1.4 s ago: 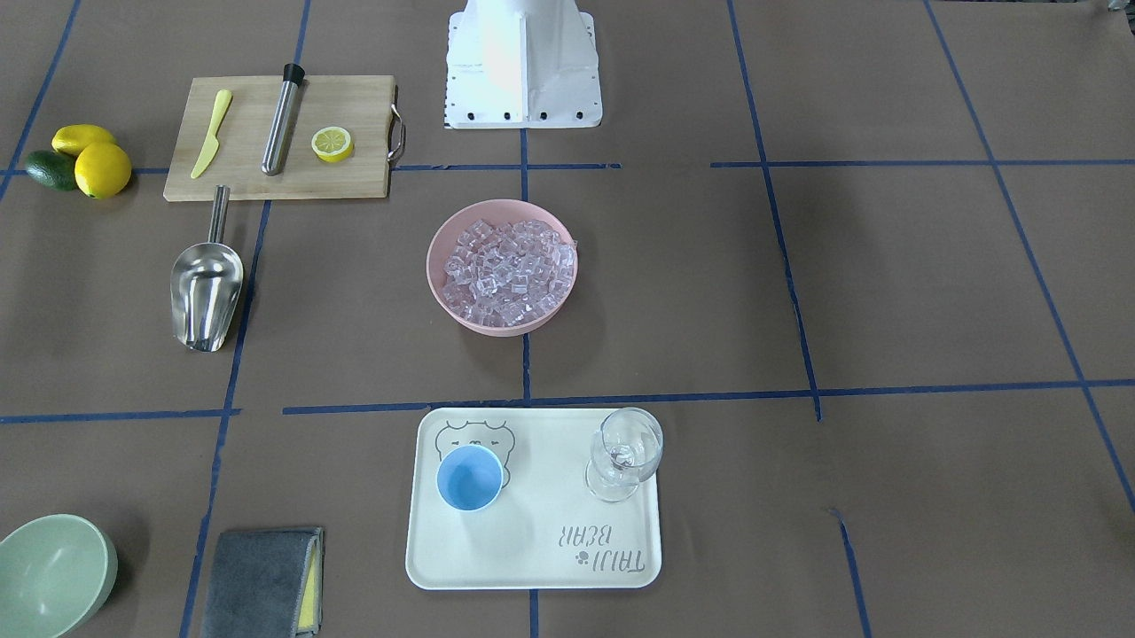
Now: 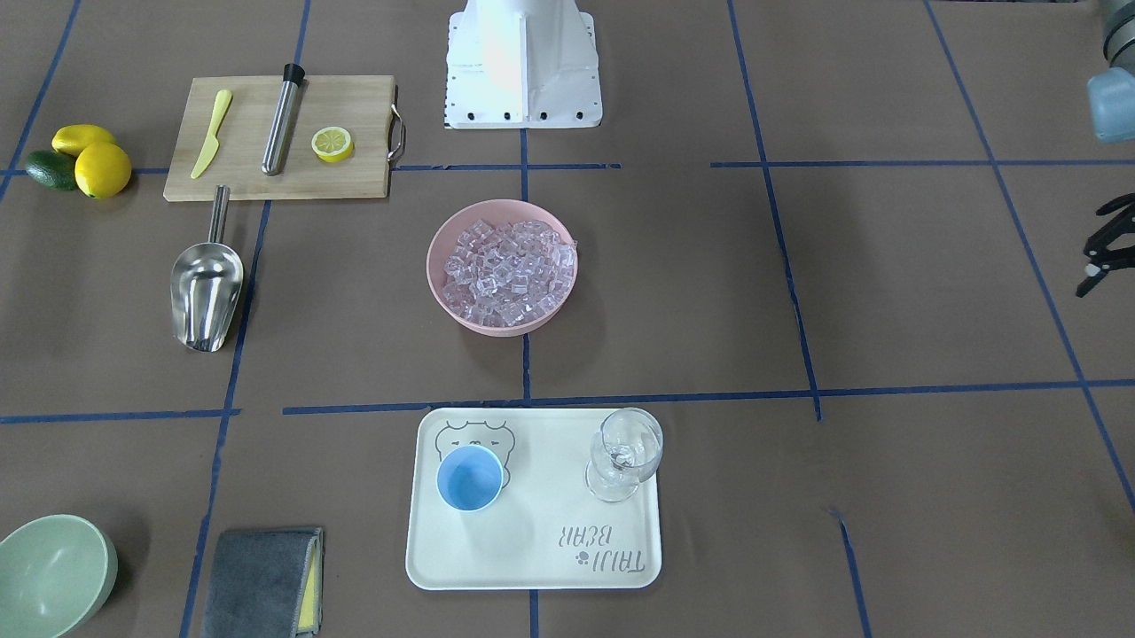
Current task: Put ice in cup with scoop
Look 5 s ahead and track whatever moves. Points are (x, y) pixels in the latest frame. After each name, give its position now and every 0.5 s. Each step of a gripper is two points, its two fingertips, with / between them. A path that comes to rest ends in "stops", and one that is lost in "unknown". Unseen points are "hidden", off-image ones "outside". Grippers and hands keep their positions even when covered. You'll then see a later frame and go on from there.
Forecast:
metal scoop: (207, 284) (207, 284) (207, 284) (207, 284) (207, 284) (207, 284) (207, 284) (207, 284) (235, 271) (262, 258) (293, 244)
robot's left gripper: (961, 335)/(907, 282) (739, 307)/(711, 250) (597, 286)/(583, 235) (574, 288)/(564, 238) stops
robot's right gripper: outside outside outside (40, 247)/outside (164, 243)/(96, 250) (225, 233)/(160, 236) (239, 231)/(184, 234) (226, 231)/(204, 232) (226, 213)/(211, 214) (246, 198)/(230, 203) (263, 188)/(248, 195)

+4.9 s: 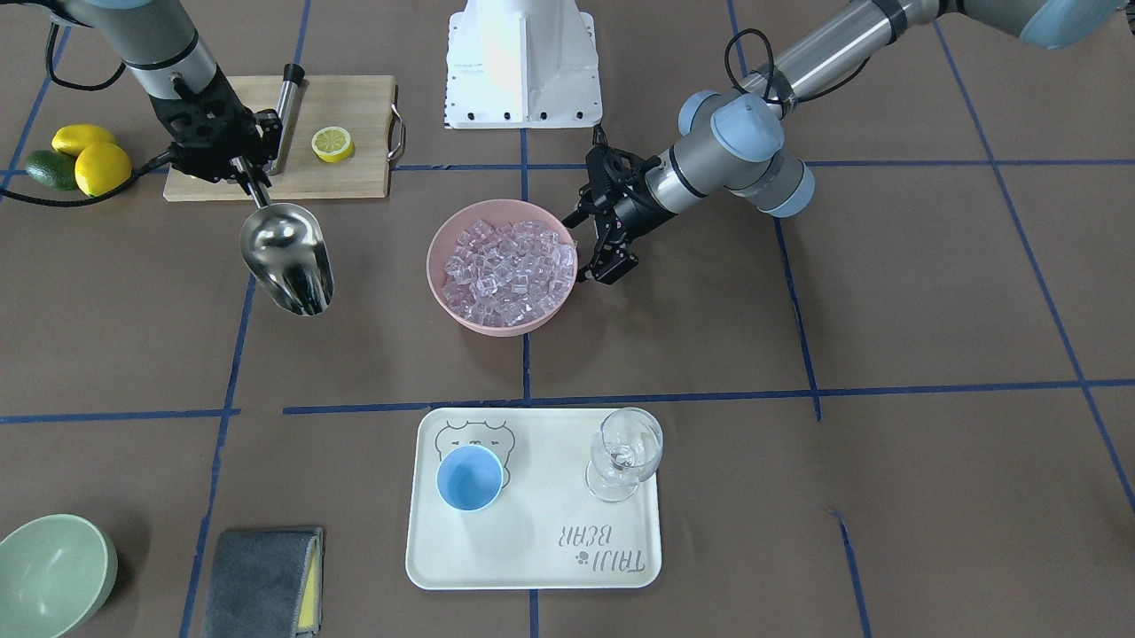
metal scoop: (284, 248) (329, 228) (374, 208) (413, 193) (432, 202) (448, 215) (464, 229) (479, 243) (481, 238) (474, 239) (449, 255)
small portion of clear ice cubes: (505, 268) (505, 268) (505, 268) (505, 268) (505, 268) (510, 267) (517, 266) (523, 266) (525, 262) (516, 264) (482, 281)
robot's right gripper: (259, 193)/(243, 200) (296, 164)/(281, 172) (312, 132)/(299, 140) (338, 128)/(326, 137) (362, 140)/(352, 149) (381, 150)/(372, 160) (401, 176)/(393, 185) (403, 211)/(396, 221) (400, 209)/(392, 219) (395, 211)/(386, 221) (384, 211)/(372, 221)

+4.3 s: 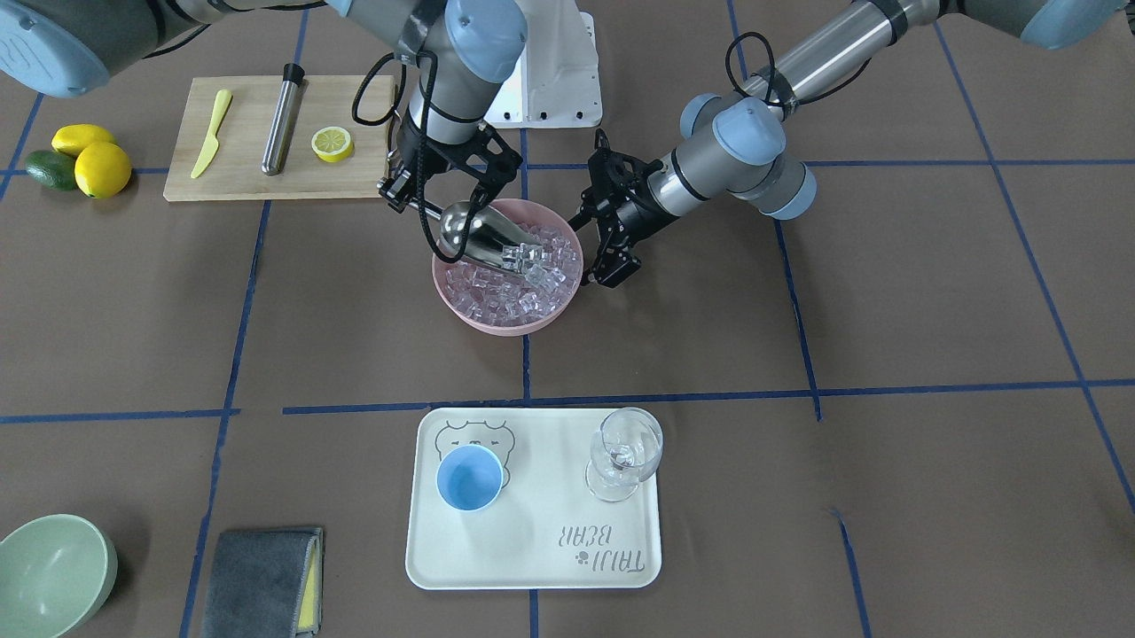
metal scoop: (482, 234) (457, 250) (438, 285) (434, 363) (423, 408) (400, 394) (377, 380) (350, 370) (316, 366) (279, 360) (172, 284)
small portion of clear ice cubes: (527, 259) (493, 276) (464, 309) (447, 378) (441, 429) (453, 448) (465, 468) (474, 482) stops
robot's right gripper: (397, 211)/(388, 221) (388, 211)/(377, 220) (371, 238)/(355, 246) (383, 320)/(365, 328) (335, 320)/(318, 331) (304, 300)/(287, 313) (280, 289)/(264, 303) (272, 282)/(256, 298) (274, 285)/(257, 300) (205, 267)/(185, 278) (140, 190)/(120, 195)

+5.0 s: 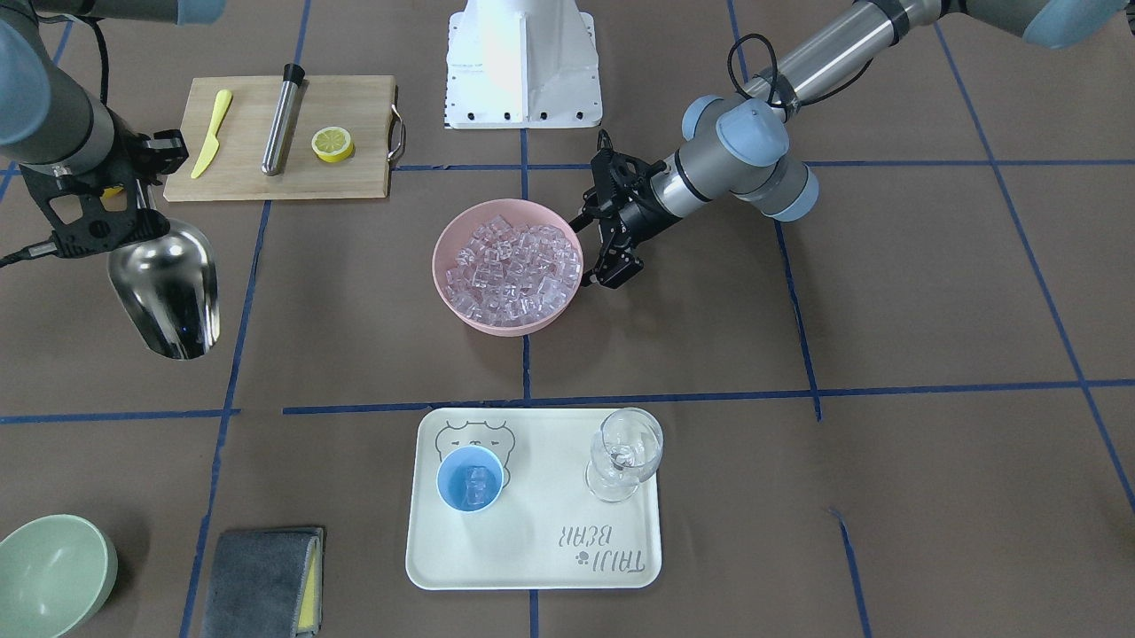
metal scoop: (163, 278) (164, 276) (166, 273) (185, 276) (204, 279) stops
robot's left gripper: (576, 293)/(565, 243) (577, 293)/(565, 243) (576, 292)/(565, 242) (576, 293)/(565, 242) (582, 297)/(570, 247) (674, 346)/(649, 295) (876, 419)/(829, 365) outside/(1073, 370) outside outside outside
robot's right gripper: (139, 189)/(119, 193) (146, 211)/(128, 213) (186, 210)/(170, 211) (215, 218)/(198, 219) (240, 223)/(178, 228) (177, 258)/(102, 265) (35, 289)/outside outside outside outside outside

